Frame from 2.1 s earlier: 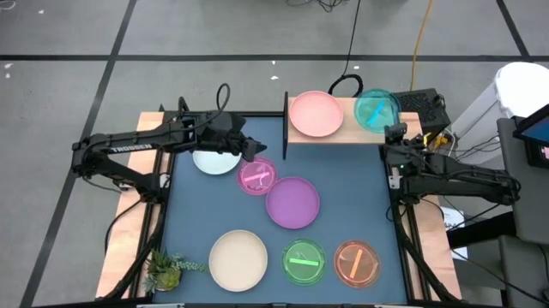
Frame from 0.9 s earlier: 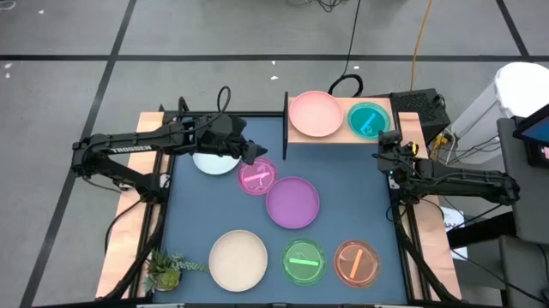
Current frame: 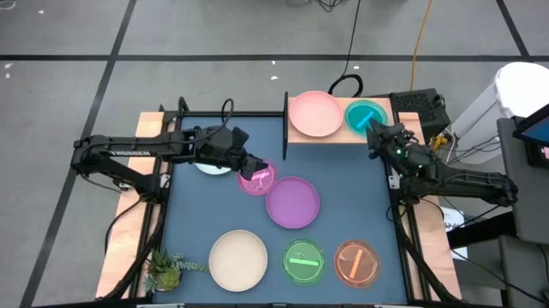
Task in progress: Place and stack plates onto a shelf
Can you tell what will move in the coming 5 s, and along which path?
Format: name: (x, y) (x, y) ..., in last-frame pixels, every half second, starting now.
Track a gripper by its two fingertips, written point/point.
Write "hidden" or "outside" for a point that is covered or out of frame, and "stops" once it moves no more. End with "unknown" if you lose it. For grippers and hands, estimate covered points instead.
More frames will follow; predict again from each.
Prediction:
robot's left gripper: (263, 161)/(268, 166) (261, 154)/(266, 159) (261, 150)/(266, 155) (261, 151)/(266, 155) (261, 151)/(266, 155) (260, 151)/(266, 155) (260, 151)/(266, 155) (260, 151)/(265, 156) (260, 151)/(265, 156) (251, 167)/(256, 174) (248, 192)/(251, 202)
robot's right gripper: (369, 118)/(365, 125) (369, 101)/(371, 101) (351, 124)/(351, 124) (353, 131)/(353, 131) (356, 134)/(356, 134) (357, 133)/(357, 133) (357, 139)/(357, 139) (359, 137)/(359, 137) (360, 136)/(360, 136) (359, 139)/(359, 139) (354, 145)/(354, 145)

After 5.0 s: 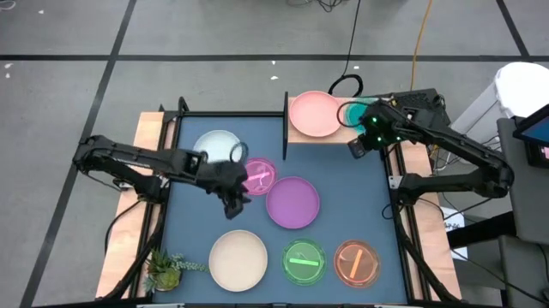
beige plate: (238, 260) (238, 260) (238, 260) (238, 260) (239, 261) (247, 260) (263, 242) (292, 165) (303, 123) (314, 80) (318, 81)
robot's left gripper: (248, 192)/(251, 202) (232, 212)/(234, 223) (229, 221)/(230, 235) (224, 229)/(225, 240) (229, 232)/(230, 240) (237, 234)/(237, 234) (254, 212)/(254, 212) (270, 142)/(270, 142) (276, 80)/(276, 80) (287, 60)/(288, 60) (294, 68)/(295, 69)
robot's right gripper: (354, 145)/(354, 145) (345, 161)/(345, 161) (338, 180)/(338, 180) (337, 191)/(337, 191) (338, 203)/(338, 203) (341, 207)/(341, 207) (339, 200)/(339, 200) (345, 187)/(345, 187) (347, 181)/(347, 181) (348, 169)/(348, 169) (350, 163)/(350, 163)

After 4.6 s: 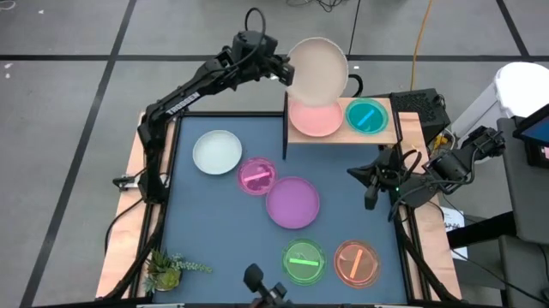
beige plate: (317, 72) (318, 83) (319, 94) (318, 102) (317, 109) stops
robot's left gripper: (288, 59)/(289, 59) (296, 71)/(296, 71) (294, 84)/(294, 84) (292, 96)/(292, 97) (293, 98)/(294, 98) (292, 98)/(294, 98) (293, 98)/(296, 99) (300, 99)/(302, 100) (305, 109)/(307, 111) (310, 122)/(312, 125) (308, 123)/(310, 126)
robot's right gripper: (348, 169)/(348, 169) (351, 162)/(351, 162) (350, 164)/(350, 164) (343, 170)/(343, 170) (343, 170)/(343, 170) (343, 170)/(343, 170) (343, 169)/(343, 169) (353, 147)/(353, 147) (339, 136)/(339, 136) (334, 135)/(334, 135) (335, 131)/(335, 131)

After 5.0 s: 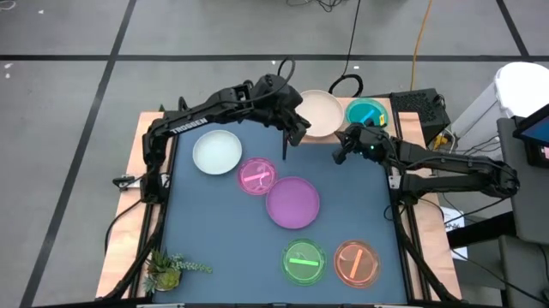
robot's left gripper: (308, 123)/(310, 126) (288, 130)/(289, 132) (287, 128)/(288, 130) (297, 152)/(298, 155) (309, 177)/(310, 180) (305, 210)/(306, 213) (296, 220)/(297, 223) stops
robot's right gripper: (335, 131)/(335, 131) (332, 135)/(332, 135) (341, 146)/(341, 146) (347, 180)/(347, 180) (363, 211)/(363, 211) (367, 234)/(367, 233) (367, 241)/(364, 235) (362, 240)/(360, 235) (358, 243)/(356, 238) stops

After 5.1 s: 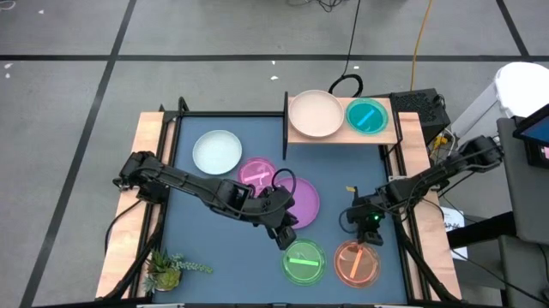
orange transparent plate: (357, 264) (360, 265) (347, 260) (330, 254) (314, 231) (299, 181) (311, 132) (319, 97) (338, 85) (359, 85) (365, 93)
robot's left gripper: (296, 219)/(298, 222) (296, 219)/(298, 222) (296, 219)/(298, 222) (292, 218)/(294, 221) (278, 194)/(279, 197) (267, 160)/(268, 163) (255, 132)/(257, 135) (238, 140)/(239, 143) (237, 135)/(238, 138) (236, 123)/(238, 126) (236, 122)/(238, 125)
robot's right gripper: (358, 244)/(357, 241) (359, 245)/(359, 245) (352, 246)/(352, 246) (340, 238)/(340, 238) (327, 219)/(327, 219) (320, 177)/(320, 177) (332, 136)/(332, 136) (339, 109)/(339, 109) (354, 95)/(354, 95) (375, 101)/(375, 101) (385, 110)/(385, 110)

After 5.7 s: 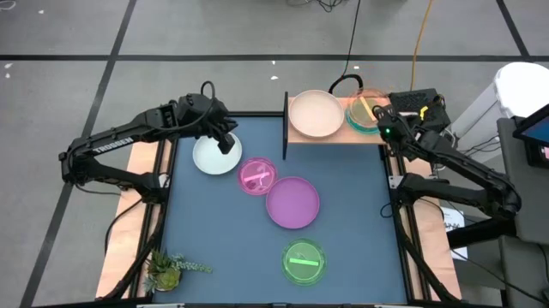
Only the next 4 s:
robot's left gripper: (236, 122)/(238, 125) (236, 122)/(238, 125) (236, 122)/(238, 125) (236, 123)/(238, 125) (236, 123)/(238, 125) (240, 131)/(242, 133) (245, 142)/(247, 144) stops
robot's right gripper: (380, 122)/(380, 122) (379, 125)/(379, 125) (380, 126)/(380, 127) (379, 123)/(380, 126) (372, 109)/(372, 111) (358, 110)/(358, 111) (356, 81)/(356, 81) (361, 93)/(361, 93) (360, 105)/(360, 105)

